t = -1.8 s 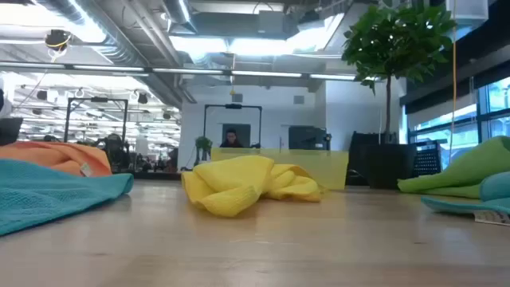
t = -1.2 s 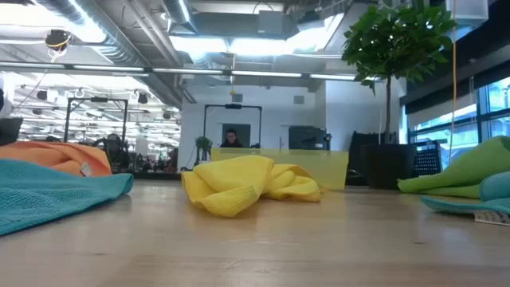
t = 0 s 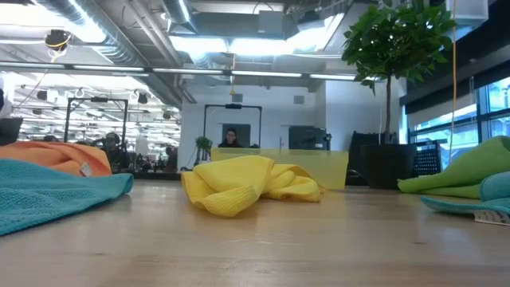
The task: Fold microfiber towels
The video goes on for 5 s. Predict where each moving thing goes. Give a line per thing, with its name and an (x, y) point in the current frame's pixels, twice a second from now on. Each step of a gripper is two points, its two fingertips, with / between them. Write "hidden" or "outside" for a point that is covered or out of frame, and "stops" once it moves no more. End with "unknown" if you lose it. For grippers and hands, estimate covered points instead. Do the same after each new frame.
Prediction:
robot's right gripper: outside outside outside outside outside (352, 5)/(345, 22) (344, 81)/(337, 92) (341, 155)/(335, 157) (335, 185)/(329, 178) (326, 191)/(322, 184) (325, 189)/(325, 188)

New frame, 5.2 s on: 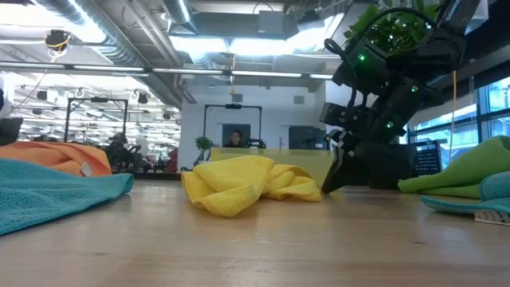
yellow microfiber towel: (245, 184) (245, 184) (245, 184) (245, 184) (245, 184) (245, 184) (245, 184) (246, 184) (247, 185) (243, 169) (261, 128)
robot's left gripper: outside outside outside (213, 47)/(211, 44) (236, 67)/(227, 55) (240, 117)/(231, 111) (239, 148)/(228, 143) (222, 205)/(203, 214) (223, 216)/(215, 223) (217, 129)/(217, 129) outside
robot's right gripper: (325, 189)/(325, 188) (325, 189)/(325, 189) (325, 189)/(325, 188) (325, 188)/(325, 188) (324, 188)/(324, 188) (324, 188)/(324, 188) (324, 188)/(324, 188) (315, 181)/(315, 181) (321, 186)/(321, 186) (330, 147)/(330, 147) (335, 72)/(334, 72)

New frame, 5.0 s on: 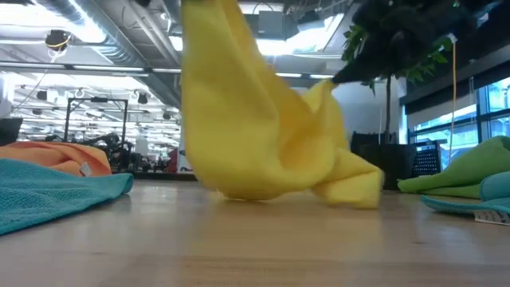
yellow microfiber towel: (261, 128) (252, 115) (241, 105) (253, 90) (278, 83) (245, 131) (217, 170) (205, 174) (194, 179) (191, 181) (188, 183)
robot's left gripper: outside outside outside outside outside (158, 91)/(158, 91) (140, 80)/(140, 80) (110, 74)/(110, 74) (78, 118)/(78, 118) (64, 129)/(64, 129) (71, 133)/(62, 128)
robot's right gripper: (335, 72)/(334, 72) (342, 36)/(342, 36) (354, 20)/(354, 20) outside (365, 39)/(365, 39) (344, 120)/(344, 120) (366, 128)/(365, 128) (387, 145)/(387, 145) (392, 153)/(392, 153) (404, 152)/(404, 152) (418, 150)/(412, 152)

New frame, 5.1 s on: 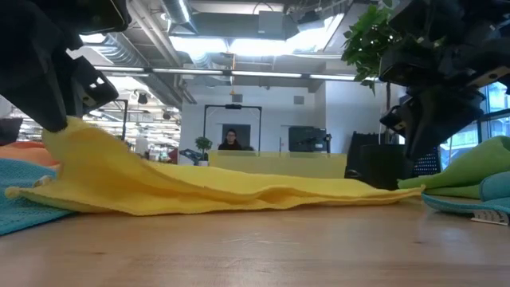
yellow microfiber towel: (187, 183) (191, 190) (193, 192) (193, 192) (193, 192) (193, 192) (193, 192) (195, 192) (198, 193) (204, 192) (209, 191)
robot's left gripper: (73, 135)/(59, 127) (94, 139)/(78, 127) (145, 59)/(134, 45) (135, 76)/(126, 63) (128, 112)/(122, 103) (124, 134)/(124, 134) (124, 132)/(124, 132) (109, 157)/(109, 157) (88, 194)/(88, 194) (103, 193)/(103, 193) (117, 146)/(117, 146)
robot's right gripper: (419, 149)/(411, 152) (410, 138)/(397, 144) (365, 88)/(353, 94) (348, 68)/(337, 74) (351, 129)/(341, 133) (362, 174)/(355, 175) (371, 183)/(370, 184) (378, 188)/(378, 188) (370, 197)/(370, 197) (363, 202)/(363, 202) (362, 203)/(362, 203)

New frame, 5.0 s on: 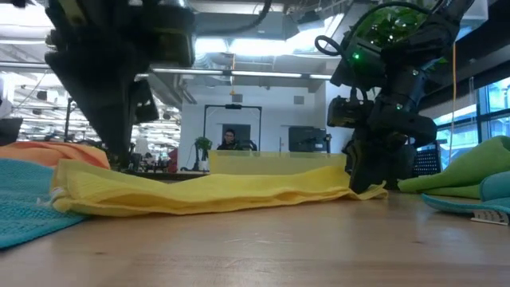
yellow microfiber towel: (209, 191) (210, 190) (215, 190) (222, 191) (222, 191) (222, 191) (222, 191) (222, 191) (222, 191) (224, 190) (227, 188)
robot's left gripper: (117, 146)/(117, 146) (147, 72)/(147, 72) (144, 43)/(144, 43) (159, 48)/(159, 48) (161, 53)/(161, 53) (182, 54)/(182, 54) (183, 56)/(183, 56) (185, 55)/(185, 55) (186, 55)/(185, 55) (185, 55)/(185, 55) (180, 51)/(180, 51)
robot's right gripper: (362, 203)/(362, 203) (364, 201)/(363, 201) (362, 194)/(362, 194) (366, 180)/(361, 181) (348, 149)/(339, 151) (299, 81)/(286, 89) (229, 99)/(208, 108) (155, 190)/(146, 179) (138, 222)/(142, 204) (149, 217)/(149, 216) (170, 199)/(170, 199)

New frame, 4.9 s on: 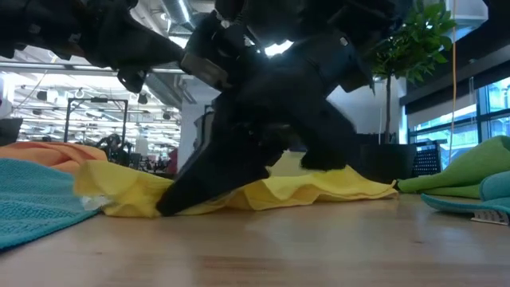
yellow microfiber towel: (226, 189) (231, 187) (241, 175) stops
robot's left gripper: (181, 52)/(181, 52) (183, 57)/(178, 48) (184, 72)/(174, 58) (169, 114)/(145, 109) (135, 148)/(97, 168) (150, 162)/(116, 190) (155, 156)/(122, 183) (151, 175)/(114, 208) (152, 174)/(120, 205) (143, 182)/(126, 199) (134, 191)/(133, 191)
robot's right gripper: (167, 204)/(167, 204) (202, 179)/(202, 179) (239, 133)/(239, 133) (237, 136)/(237, 137) (234, 134)/(234, 135) (230, 133)/(230, 133) (228, 132)/(228, 132) (228, 132)/(228, 132) (228, 133)/(228, 133) (228, 133)/(228, 134) (232, 134)/(232, 134)

